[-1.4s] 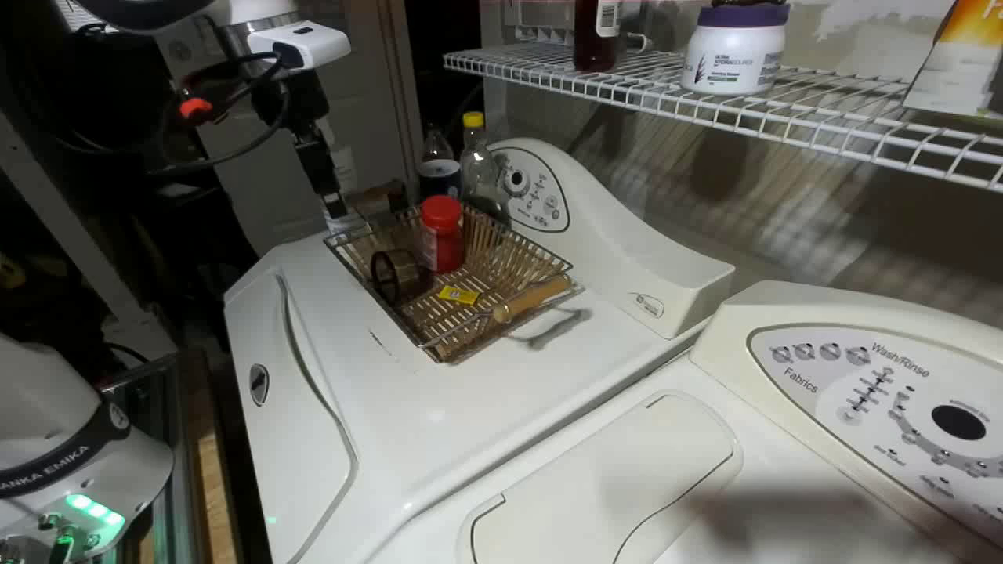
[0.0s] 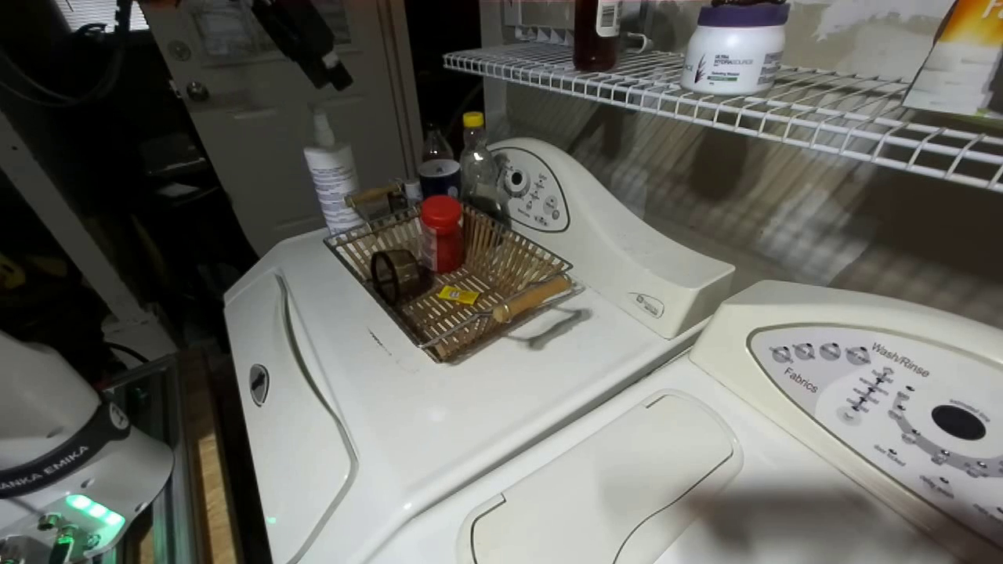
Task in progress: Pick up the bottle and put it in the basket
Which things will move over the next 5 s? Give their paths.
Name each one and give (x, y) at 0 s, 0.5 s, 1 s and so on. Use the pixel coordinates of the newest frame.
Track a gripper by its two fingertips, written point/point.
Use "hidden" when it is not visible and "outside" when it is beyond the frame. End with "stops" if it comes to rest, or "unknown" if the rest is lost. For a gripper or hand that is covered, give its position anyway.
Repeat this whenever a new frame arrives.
gripper: (346, 88)/(327, 87) outside outside outside outside outside outside outside outside outside outside

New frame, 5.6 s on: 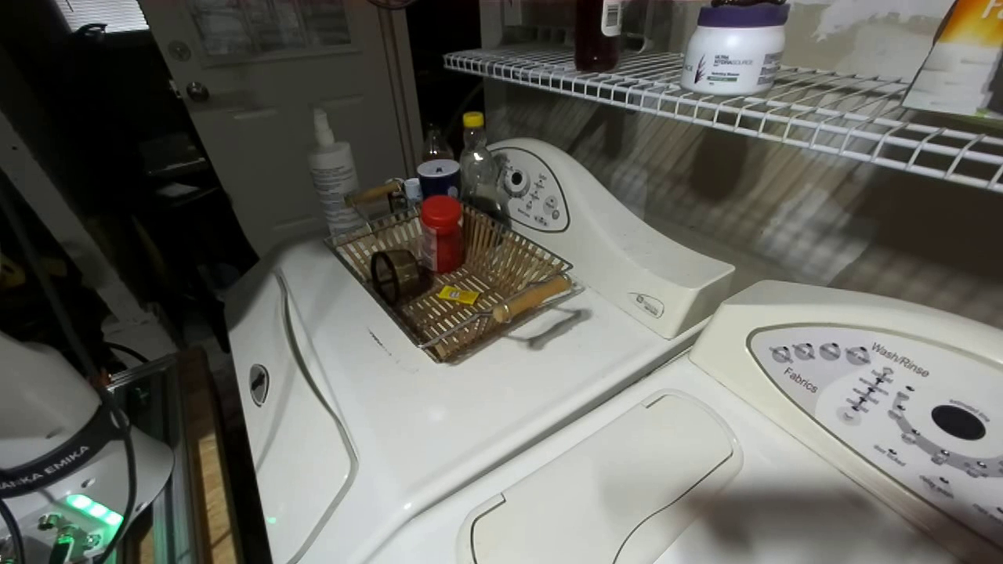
dark red bottle with white label: (599, 16) (599, 15) (597, 11) (575, 4) (532, 3) (506, 33) (490, 73) (478, 116) (477, 150) (474, 192) (478, 235)
gray quilted pot holder: hidden hidden hidden hidden hidden hidden hidden (491, 35) (492, 72) (492, 118) (494, 166)
gripper: outside outside outside outside outside outside outside (482, 37)/(463, 43) (482, 58)/(464, 62) (483, 127)/(466, 124) (485, 171)/(467, 167)

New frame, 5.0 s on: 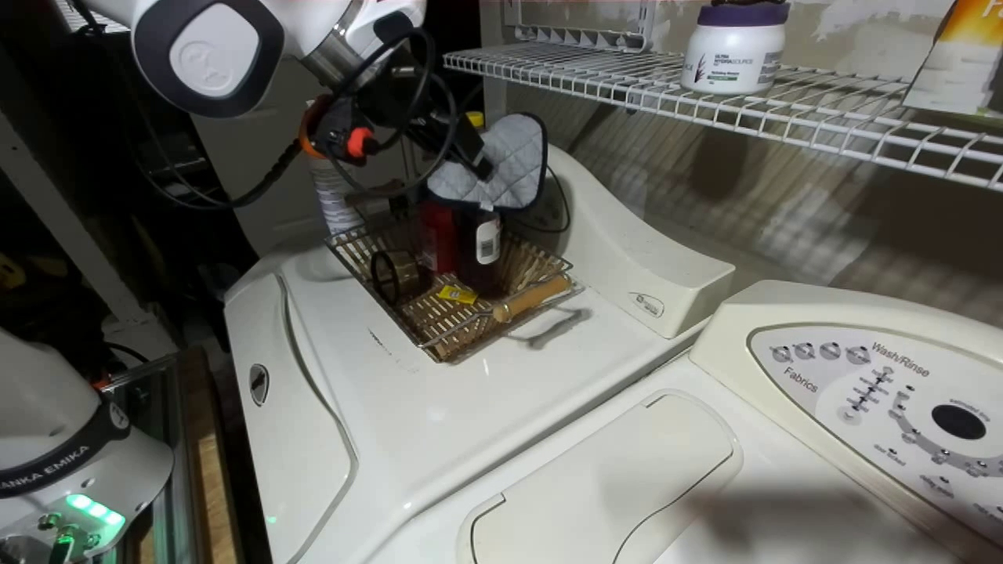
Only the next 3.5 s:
dark red bottle with white label: (478, 235) (477, 247) (477, 260) stops
gray quilted pot holder: (494, 166) (496, 182) (498, 199) (496, 209) (491, 214) (487, 220) stops
gripper: (485, 171)/(467, 167) (485, 194)/(465, 189) (489, 209)/(469, 202) (499, 197)/(459, 186) (497, 174)/(454, 166) (478, 158)/(435, 154) (424, 136)/(382, 133) (382, 128)/(346, 121)

